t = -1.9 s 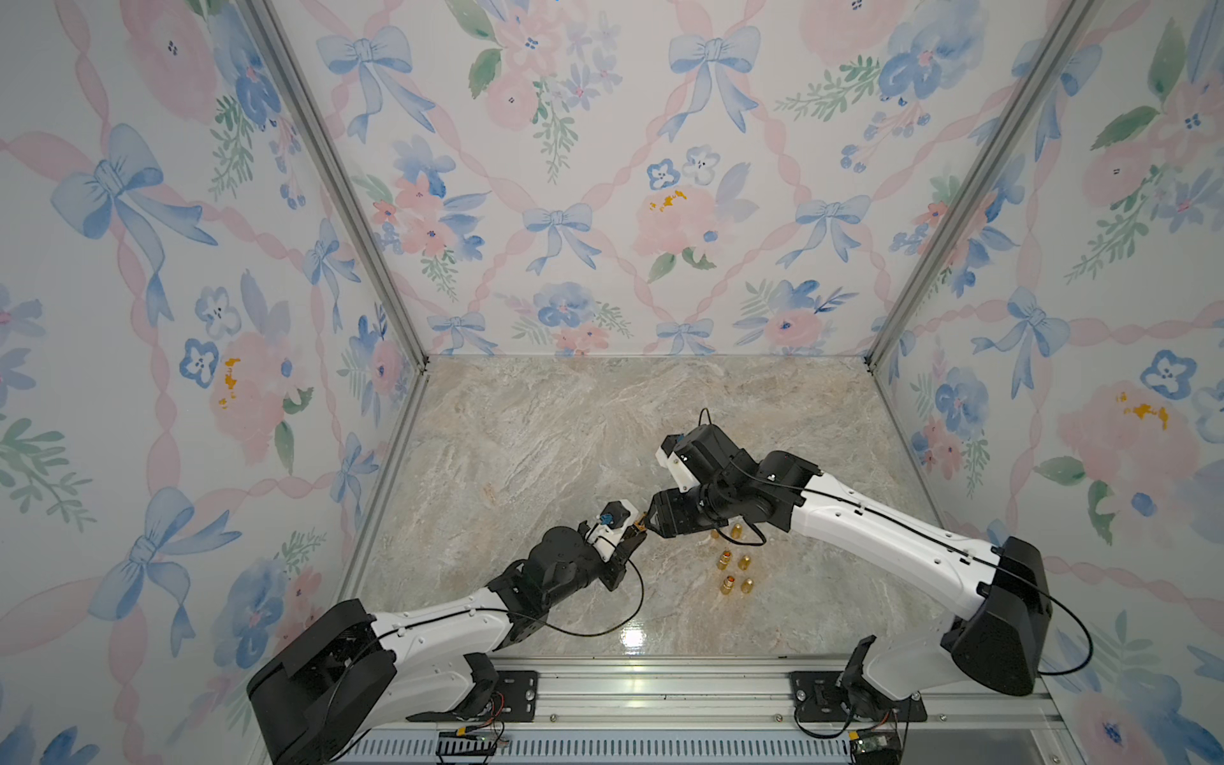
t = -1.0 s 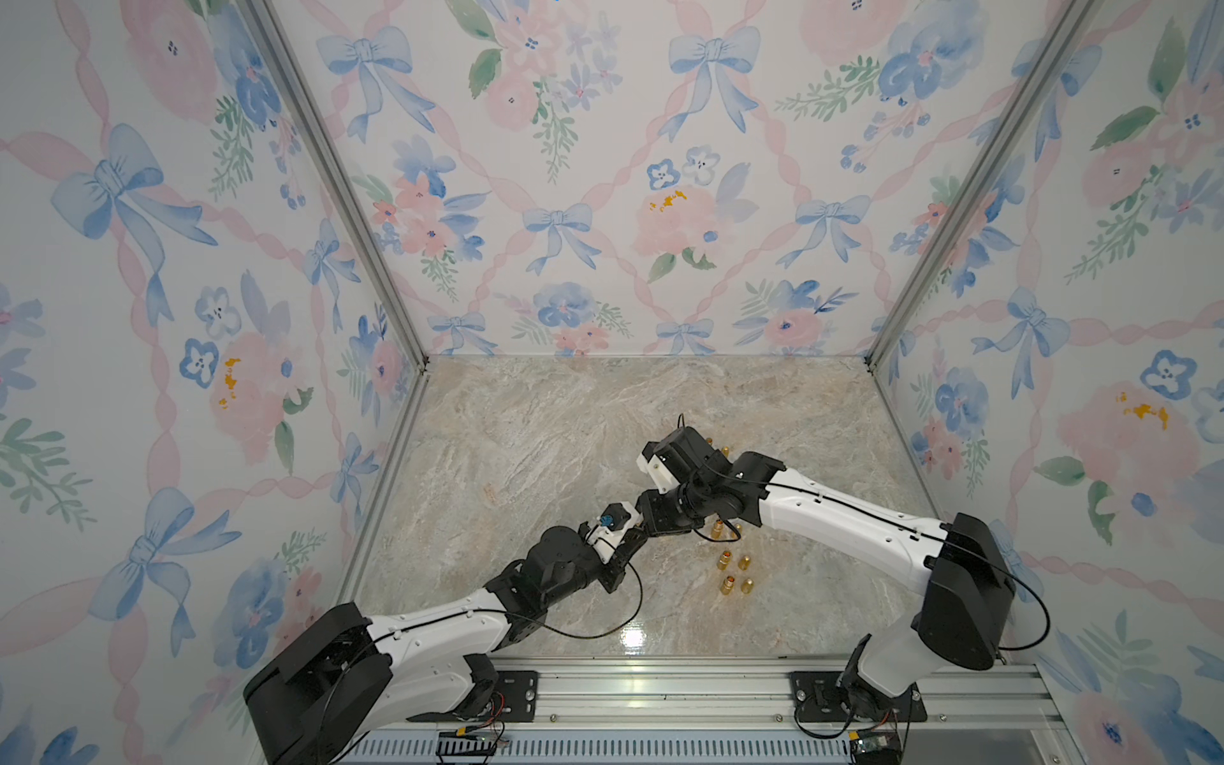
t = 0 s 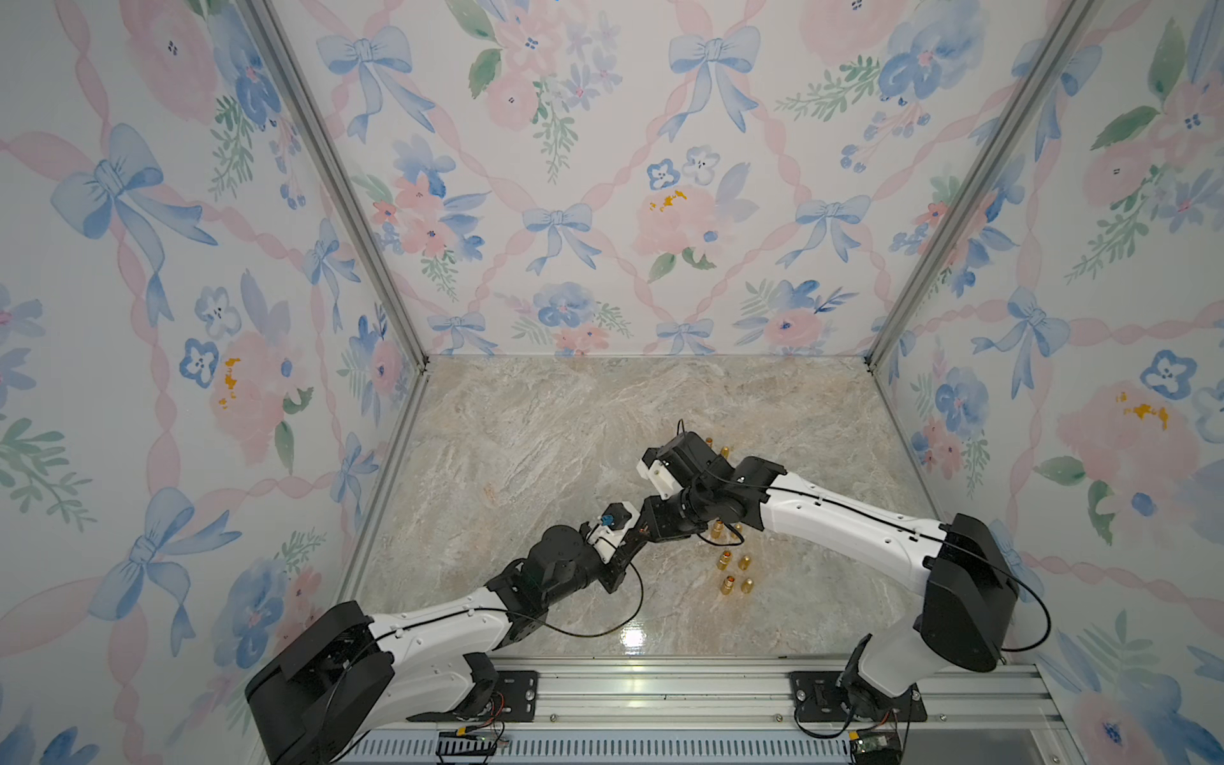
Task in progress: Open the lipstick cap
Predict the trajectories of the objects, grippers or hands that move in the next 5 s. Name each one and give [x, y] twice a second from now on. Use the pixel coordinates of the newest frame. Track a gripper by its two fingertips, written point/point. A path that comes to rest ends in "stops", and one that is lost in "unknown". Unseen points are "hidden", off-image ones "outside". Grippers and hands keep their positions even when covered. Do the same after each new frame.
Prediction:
robot's left gripper: [638, 529]/[647, 540] [612, 512]/[637, 533] [585, 510]/[613, 524] [582, 511]/[611, 525] [581, 510]/[610, 524] [583, 505]/[613, 519] [585, 503]/[616, 517] [587, 502]/[617, 515] [599, 483]/[628, 494] [658, 487]/[679, 494] [674, 487]/[688, 489]
robot's right gripper: [635, 532]/[644, 531] [637, 512]/[647, 510] [632, 519]/[642, 516] [629, 519]/[640, 515] [625, 520]/[641, 515] [640, 501]/[665, 497] [652, 526]/[671, 524] [659, 525]/[669, 524] [675, 523]/[685, 520] [680, 503]/[689, 497] [678, 500]/[686, 494]

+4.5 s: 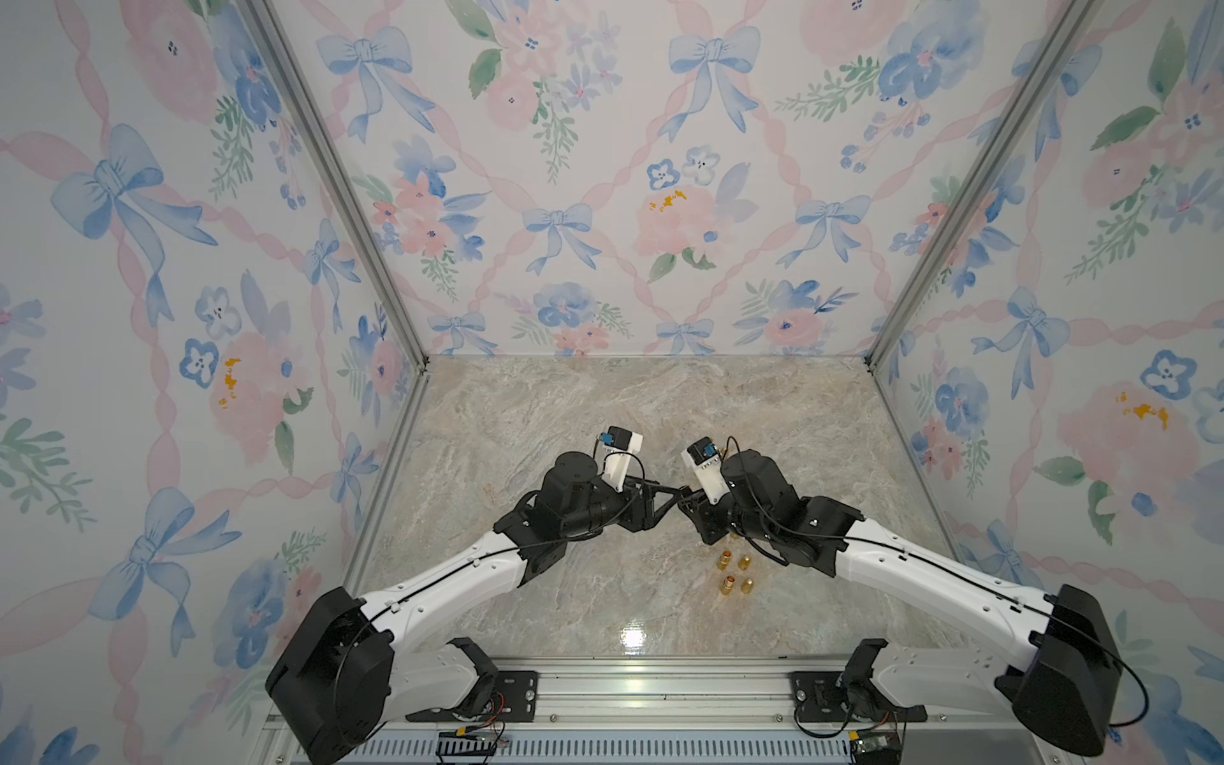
robot's left gripper: [658, 487]/[679, 494] [674, 487]/[688, 489] [681, 484]/[689, 485] [676, 479]/[684, 479] [664, 440]/[670, 437] [663, 424]/[668, 421] [662, 431]/[667, 428] [662, 433]/[666, 429] [655, 436]/[666, 429] [593, 450]/[624, 445] [549, 467]/[594, 461]
robot's right gripper: [680, 503]/[689, 497] [678, 500]/[686, 494] [679, 498]/[688, 491] [673, 496]/[691, 483] [694, 453]/[704, 462] [683, 432]/[677, 447] [672, 434]/[666, 448] [670, 434]/[667, 440] [677, 440]/[676, 446] [683, 495]/[692, 496] [668, 526]/[678, 523]

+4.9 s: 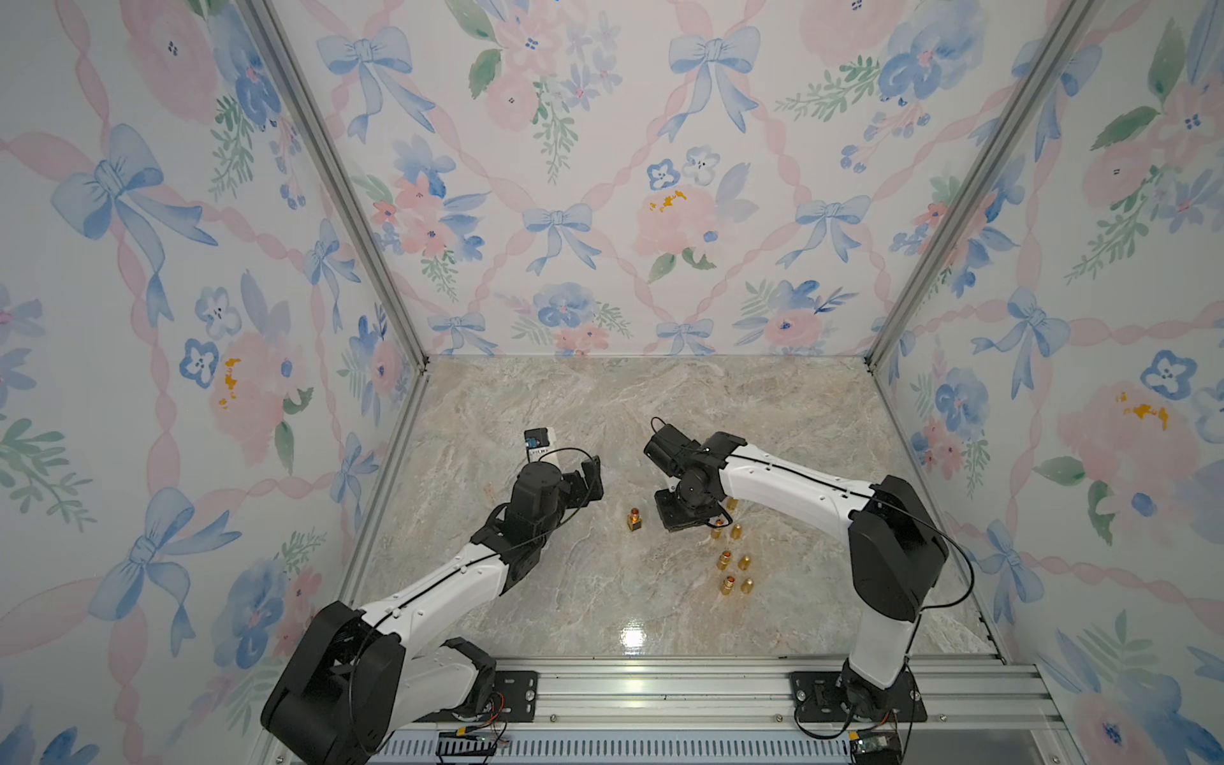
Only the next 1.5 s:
robot's left gripper: [553, 465]/[598, 459] [540, 468]/[585, 460] [494, 461]/[542, 448] [471, 474]/[519, 467]
robot's right gripper: [670, 525]/[680, 522] [661, 529]/[672, 525] [670, 477]/[716, 467] [816, 479]/[865, 492]

